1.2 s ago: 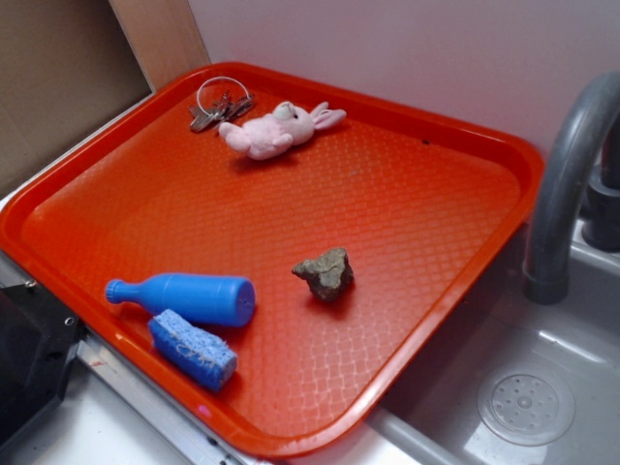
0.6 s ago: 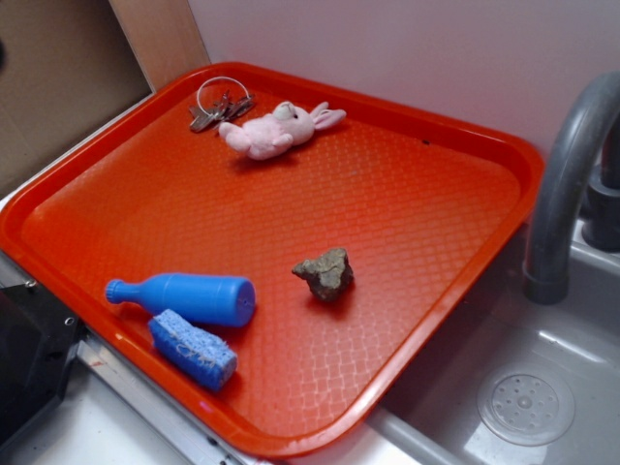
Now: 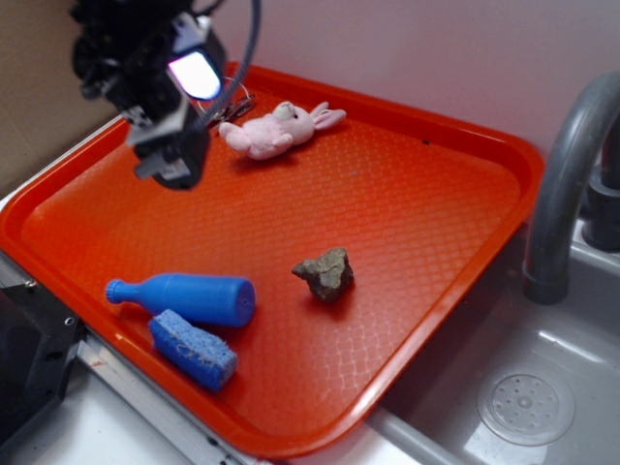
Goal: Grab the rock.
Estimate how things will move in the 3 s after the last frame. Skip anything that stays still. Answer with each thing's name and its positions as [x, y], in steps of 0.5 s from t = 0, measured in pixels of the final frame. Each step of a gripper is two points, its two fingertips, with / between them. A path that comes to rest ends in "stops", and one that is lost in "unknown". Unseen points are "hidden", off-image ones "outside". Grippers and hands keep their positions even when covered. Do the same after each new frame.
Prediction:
robot's right gripper: [236, 75]/[228, 137] [333, 148]/[310, 212] [365, 208]/[332, 270] [362, 240]/[328, 300] [374, 262]/[340, 318] [357, 255]/[330, 309] [226, 85]/[239, 137]

